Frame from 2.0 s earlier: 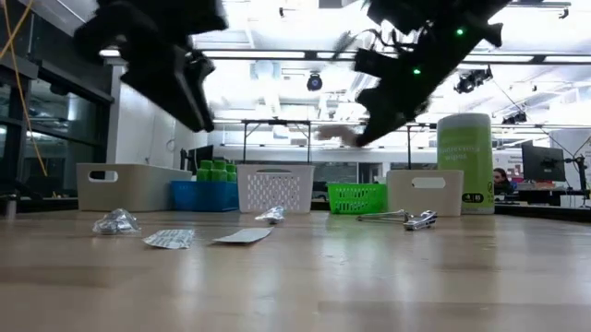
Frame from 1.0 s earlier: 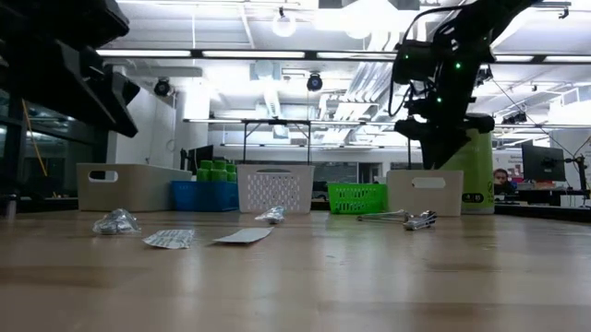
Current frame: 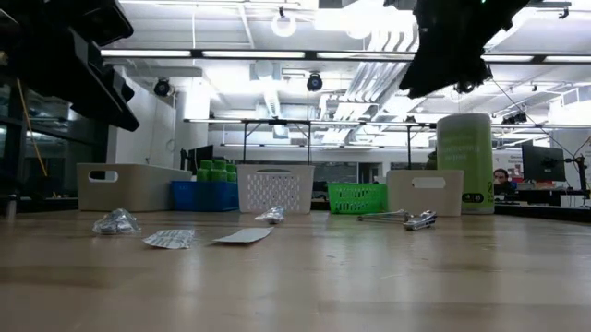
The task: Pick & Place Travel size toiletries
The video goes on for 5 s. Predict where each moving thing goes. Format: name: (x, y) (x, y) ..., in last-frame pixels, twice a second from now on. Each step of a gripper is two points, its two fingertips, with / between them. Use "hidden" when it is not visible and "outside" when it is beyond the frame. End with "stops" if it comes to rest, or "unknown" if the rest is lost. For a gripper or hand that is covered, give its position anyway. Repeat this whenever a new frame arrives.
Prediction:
white sachet with printed text: (170, 239) (170, 239) (170, 239) (170, 239) (170, 239) (173, 238) (176, 238) (177, 233) (178, 222) (178, 211) (199, 205)
robot's left gripper: (135, 126)/(118, 114) (137, 126)/(121, 114) (141, 128)/(128, 114) (171, 144)/(161, 133) (183, 191)/(182, 197) (171, 223)/(173, 228) (160, 248)/(157, 259) (138, 281)/(133, 293) (141, 261)/(141, 262) (179, 214)/(179, 214) (224, 190)/(224, 190)
robot's right gripper: (402, 91)/(411, 98) (408, 30)/(408, 49) (390, 51)/(384, 73) (378, 72)/(374, 90) (378, 69)/(374, 88) (376, 65)/(373, 86) (376, 63)/(373, 85) (378, 67)/(375, 89) (359, 65)/(357, 86) (280, 112)/(286, 125) (233, 150)/(249, 145)

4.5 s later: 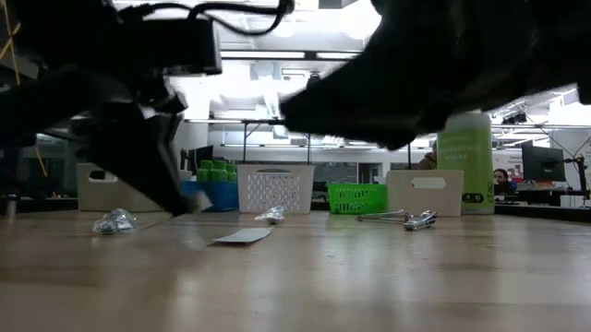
white sachet with printed text: (178, 211) (199, 205) (219, 199) (239, 194) (261, 175) (359, 134) (422, 145) (426, 163) hidden hidden hidden
robot's left gripper: (179, 214)/(179, 214) (224, 190)/(224, 190) (239, 179)/(239, 180) (238, 180)/(238, 180) (236, 147)/(228, 151) (188, 122)/(182, 128) (192, 117)/(189, 123) (185, 121)/(184, 126) (185, 135)/(185, 137) (235, 183)/(213, 188) (255, 219)/(231, 234)
robot's right gripper: (280, 112)/(286, 125) (233, 150)/(249, 145) (237, 184)/(252, 178) (240, 190)/(240, 190) (246, 174)/(246, 174) (365, 130)/(365, 130) (426, 142)/(426, 142) (427, 161)/(428, 161) (418, 150)/(431, 146) (416, 98)/(423, 103) (437, 61)/(439, 71)

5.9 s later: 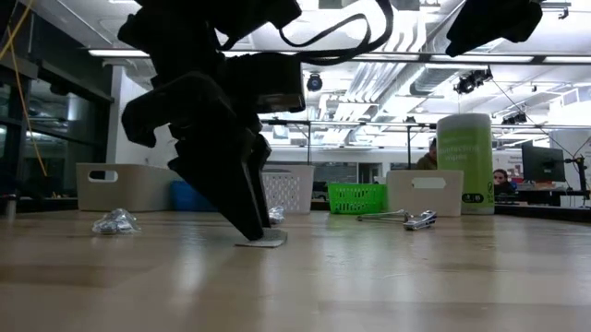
plain white flat sachet: (262, 238) (263, 236) (270, 228) (281, 215) (291, 204) (297, 203) (303, 201) (324, 184) (390, 140) (420, 150) hidden
robot's left gripper: (237, 267)/(225, 276) (220, 280)/(220, 281) (256, 225)/(256, 225) (285, 198)/(285, 198) (288, 194)/(288, 194) (296, 189)/(296, 189) (294, 189)/(294, 189) (245, 165)/(240, 165) (207, 163)/(200, 161) (172, 129)/(165, 124) (162, 124)/(155, 117)
robot's right gripper: (449, 40)/(449, 53) (441, 68)/(441, 78) (391, 156)/(390, 159) (330, 193)/(335, 190) (300, 198)/(313, 201) (295, 193)/(307, 196) (304, 201)/(304, 201) (324, 185)/(324, 185) (398, 124)/(398, 124) (423, 150)/(423, 150) (426, 162)/(431, 160)

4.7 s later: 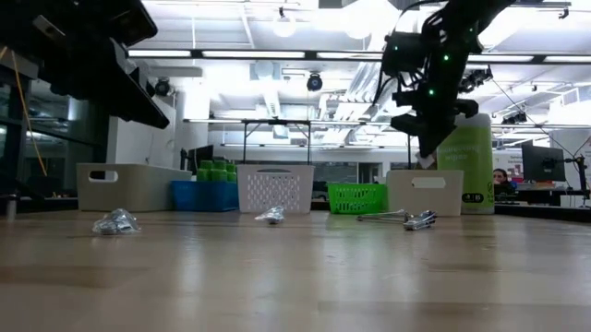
silver nail clipper: (420, 220) (420, 220) (420, 220) (420, 220) (420, 220) (420, 220) (420, 220) (420, 220) (423, 221) (421, 221) (399, 203)
robot's left gripper: (167, 124)/(160, 118) (161, 124)/(154, 117) (161, 125)/(154, 117) (158, 125)/(151, 117) (156, 127)/(149, 120) (155, 129)/(148, 122) (149, 134)/(142, 127) (148, 136)/(141, 129) (143, 142)/(136, 135) (141, 145)/(134, 138) (147, 143)/(140, 137)
robot's right gripper: (427, 156)/(427, 156) (424, 163)/(434, 160) (417, 166)/(432, 162) (416, 153)/(428, 151) (418, 128)/(426, 133) (463, 132)/(443, 137) (447, 191)/(420, 184) (445, 216)/(414, 207) (457, 234)/(429, 227) (452, 233)/(443, 231) (438, 212)/(434, 212)

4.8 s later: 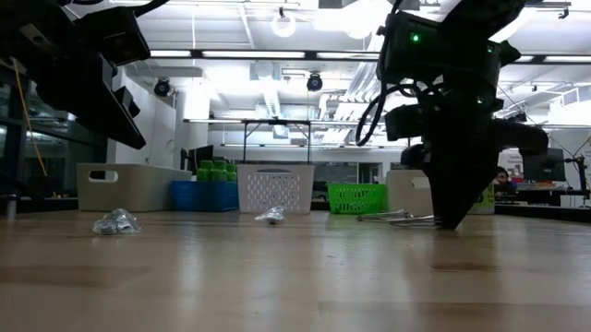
silver nail clipper: (418, 221) (359, 168) (279, 41) (271, 20) (269, 20) (271, 20) (271, 49) (268, 91) hidden hidden hidden
robot's left gripper: (141, 145)/(134, 138) (196, 92)/(189, 85) (242, 53)/(239, 37) (265, 16)/outside (275, 7)/outside (275, 2)/outside (274, 21)/(275, 18) (266, 110)/(268, 109) (274, 151)/(279, 149) (274, 135)/(280, 132) (257, 104)/(261, 99)
robot's right gripper: (449, 229)/(444, 228) (384, 178)/(382, 179) (289, 68)/(289, 70) (276, 42)/(277, 45) (273, 40)/(273, 43) (273, 39)/(273, 42) (289, 42)/(299, 55) (312, 51)/(326, 61) (316, 60)/(330, 70) (333, 96)/(349, 104) (379, 166)/(398, 170)

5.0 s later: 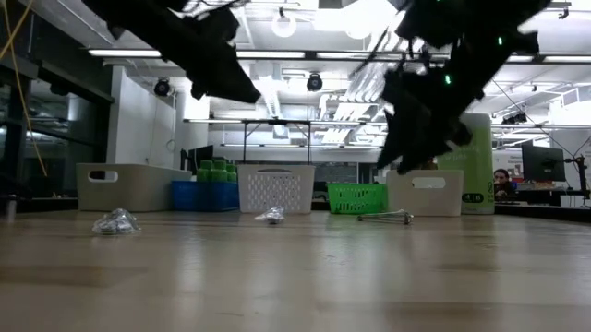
silver nail clipper: (384, 218) (384, 218) (385, 218) (385, 218) (392, 213) (335, 111) (287, 44) (256, 32) (256, 42) (259, 51) (261, 62)
robot's left gripper: (257, 104)/(261, 99) (252, 85)/(254, 78) (251, 86)/(253, 79) (247, 93)/(249, 85) (239, 101)/(241, 94) (237, 108)/(236, 101) (239, 56)/(228, 38) (266, 39)/(254, 10) (264, 42)/(256, 23) (262, 40)/(259, 35) (269, 64)/(269, 61)
robot's right gripper: (379, 166)/(398, 170) (384, 217)/(404, 213) (391, 227)/(407, 224) (407, 234)/(412, 233) (407, 217)/(410, 217) (347, 123)/(349, 125) (296, 61)/(297, 64) (260, 48)/(262, 51) (260, 56)/(262, 59) (261, 65)/(264, 70) (287, 75)/(305, 84)

